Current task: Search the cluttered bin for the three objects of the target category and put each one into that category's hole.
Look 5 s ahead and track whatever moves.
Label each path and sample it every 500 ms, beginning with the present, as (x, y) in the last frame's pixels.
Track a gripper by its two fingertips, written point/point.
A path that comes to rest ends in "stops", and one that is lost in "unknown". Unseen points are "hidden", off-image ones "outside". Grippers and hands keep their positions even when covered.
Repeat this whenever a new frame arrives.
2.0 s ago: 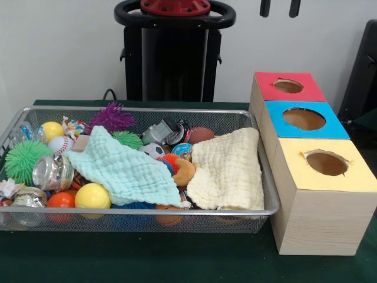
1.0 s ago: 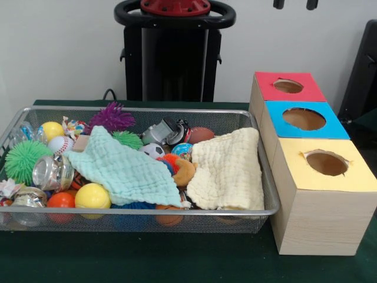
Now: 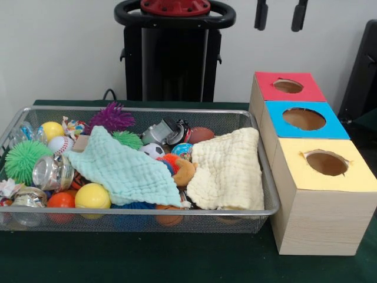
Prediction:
gripper: (286, 27)/(260, 27) (244, 39)/(216, 38) (197, 44)/(168, 42) (185, 46)/(156, 44) (189, 41)/(160, 40) (193, 38)/(163, 36) (194, 46)/(165, 45) (189, 65)/(159, 62) (192, 82)/(161, 79) (196, 99)/(167, 97) (196, 116)/(168, 114)

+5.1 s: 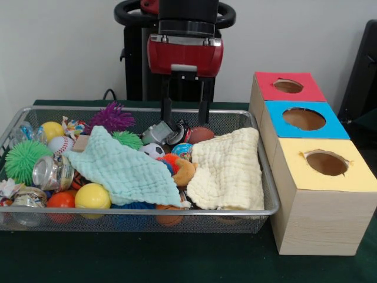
gripper: (195, 119)/(168, 117) (196, 128)/(169, 126) (189, 134)/(162, 132) (185, 140)/(159, 138) (190, 151)/(165, 149) (198, 162)/(174, 162) (201, 170)/(178, 169) (207, 175)/(185, 175) (209, 178)/(187, 178) (206, 177)/(184, 178) (200, 174)/(178, 174)

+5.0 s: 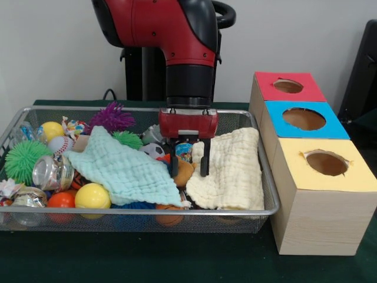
tan plush toy: (183, 173) (183, 173) (185, 173) (184, 173) (181, 172) (178, 172) (179, 173) (180, 173) (180, 152) (184, 120) (192, 92)
cream cloth: (227, 170) (227, 170) (227, 170) (227, 170) (226, 170) (226, 171) (225, 171) (225, 171) (224, 167) (223, 158) (219, 146)
multicolored spiky caterpillar toy: (166, 166) (166, 166) (166, 166) (166, 166) (164, 166) (162, 165) (163, 165) (164, 165) (166, 156) (170, 146) (179, 144)
gripper: (200, 174)/(178, 174) (200, 169)/(178, 169) (202, 169)/(181, 169) (202, 168)/(181, 168) (193, 168)/(171, 167) (186, 169)/(165, 168) (183, 169)/(175, 169) (180, 169)/(179, 169) (180, 158)/(180, 158) (185, 113)/(185, 113) (194, 84)/(194, 84)

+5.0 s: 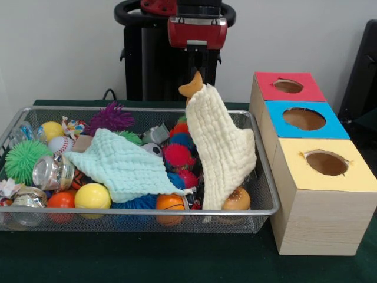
tan plush toy: (193, 90) (195, 86) (196, 73) (201, 44) (199, 40) (190, 54) (210, 59) (225, 55) (238, 45) (243, 42) (243, 43)
cream cloth: (219, 144) (220, 142) (219, 132) (218, 112) (218, 107) (215, 118) (226, 121) (233, 118) (243, 110) (246, 107) (245, 106)
multicolored spiky caterpillar toy: (180, 143) (192, 161) stops
gripper: (196, 83)/(196, 83) (198, 82)/(198, 82) (197, 68)/(196, 68) (204, 35)/(203, 35) (203, 31)/(203, 31) (192, 48)/(192, 48) (215, 52)/(215, 52) (227, 47)/(226, 47) (240, 36)/(240, 36) (246, 30)/(245, 30) (243, 34)/(243, 34)

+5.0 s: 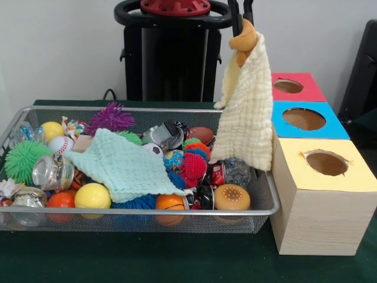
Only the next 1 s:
tan plush toy: (244, 42) (238, 49) (226, 51)
cream cloth: (246, 106) (243, 109) (236, 110)
gripper: (243, 33)/(243, 33) (237, 41)/(237, 41) (225, 44)/(225, 44)

